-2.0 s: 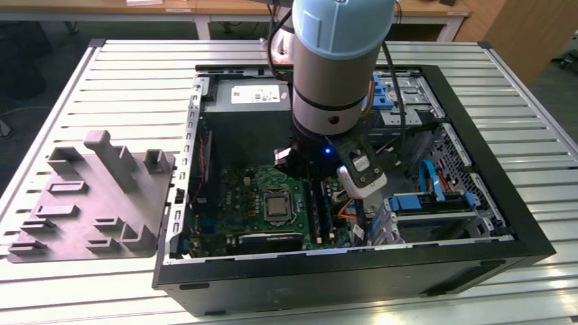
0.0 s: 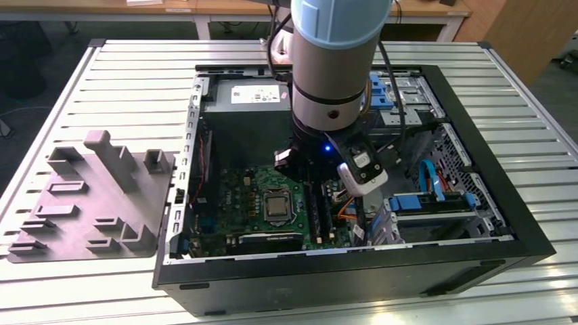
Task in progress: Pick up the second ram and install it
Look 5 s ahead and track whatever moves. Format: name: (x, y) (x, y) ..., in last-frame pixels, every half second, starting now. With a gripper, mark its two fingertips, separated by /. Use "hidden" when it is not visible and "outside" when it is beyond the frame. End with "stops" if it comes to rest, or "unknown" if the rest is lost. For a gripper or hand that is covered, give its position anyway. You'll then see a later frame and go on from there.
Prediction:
gripper: (317, 194)/(317, 194) (317, 191)/(317, 191) (317, 191)/(317, 191) (317, 189)/(317, 189) (316, 185)/(316, 185) (316, 183)/(316, 183) (316, 183)/(315, 183) (316, 183)/(315, 183) (315, 181)/(315, 181) (315, 177)/(314, 177) (314, 173)/(314, 173)

